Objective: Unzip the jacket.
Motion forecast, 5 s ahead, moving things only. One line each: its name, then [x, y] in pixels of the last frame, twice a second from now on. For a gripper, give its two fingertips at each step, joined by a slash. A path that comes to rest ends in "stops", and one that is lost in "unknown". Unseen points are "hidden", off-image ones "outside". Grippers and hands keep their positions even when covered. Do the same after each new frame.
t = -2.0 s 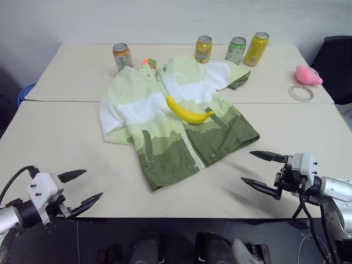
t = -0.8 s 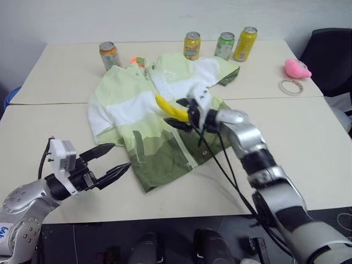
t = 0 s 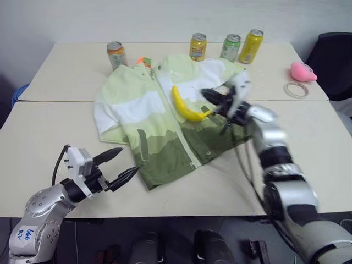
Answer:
yellow banana: [186, 109] [179, 109] [182, 108] [250, 102] [295, 124] [300, 131] [301, 132] [303, 132] [304, 132] [305, 131] [311, 136]
green and white jacket: [172, 114] [163, 115] [166, 114] [171, 114] [164, 114] [168, 114] [169, 114] [186, 120] [202, 125] [215, 129] [220, 131]
orange plush zipper charm: [144, 63] [135, 64] [137, 64] [143, 63] [135, 64] [139, 64] [141, 64] [144, 76] [147, 89] [150, 98] [154, 98]
left gripper: [123, 148]/[140, 166] [125, 145]/[141, 162] [125, 143]/[141, 161] [122, 143]/[138, 161] [114, 140]/[130, 157] [101, 140]/[117, 156] [97, 148]/[112, 164] [108, 142]/[121, 161] [120, 135]/[130, 158] [131, 131]/[137, 156] [150, 130]/[153, 154]
right gripper: [200, 90]/[202, 94] [213, 104]/[201, 117] [190, 107]/[182, 115] [250, 105]/[242, 111] [293, 122]/[281, 128] [195, 131]/[192, 158] [156, 159]/[156, 182] [200, 156]/[200, 174] [243, 153]/[245, 167] [281, 154]/[283, 170] [281, 140]/[274, 164]

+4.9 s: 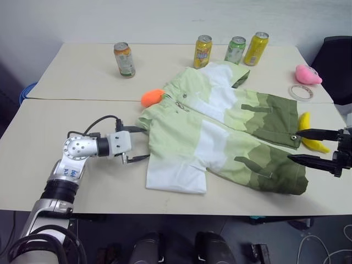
yellow banana: [310, 135] [315, 139] [308, 135] [307, 137] [312, 138] [312, 138] [312, 138] [318, 141] [313, 138] stops
green and white jacket: [219, 131] [223, 131] [217, 136] [209, 154] [212, 157] [212, 157] stops
orange plush zipper charm: [153, 98] [158, 97] [147, 115] [134, 139] [135, 143] [141, 142] [141, 145] [176, 130] [215, 146] [226, 148] [263, 142]
left gripper: [147, 130]/[151, 156] [162, 130]/[161, 146] [152, 157]/[153, 165] [143, 180]/[142, 189] [103, 136]/[116, 152] [129, 129]/[138, 145] [135, 145]/[139, 149] [167, 125]/[169, 130] [176, 133]/[177, 154] [173, 134]/[176, 156] [167, 136]/[172, 155]
right gripper: [295, 133]/[287, 156] [225, 168]/[222, 193] [224, 173]/[220, 180] [248, 187]/[247, 196] [236, 151]/[230, 175] [222, 137]/[214, 165] [228, 140]/[218, 164] [249, 142]/[236, 164] [230, 140]/[220, 164] [229, 138]/[218, 159] [262, 139]/[257, 148]

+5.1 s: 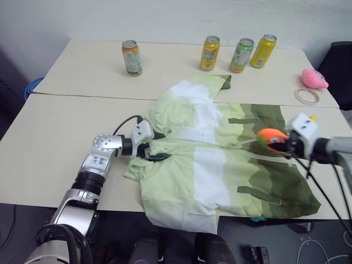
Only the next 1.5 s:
yellow banana: [315, 139] [312, 137] [308, 134] [308, 134]
orange plush zipper charm: [273, 140] [325, 143] [347, 141] [281, 113]
left gripper: [166, 136]/[172, 155] [161, 139]/[168, 158] [156, 142]/[163, 161] [123, 148]/[131, 172]
right gripper: [271, 140]/[267, 145] [320, 145]/[316, 150] [341, 145]/[337, 149] [290, 117]/[273, 140]

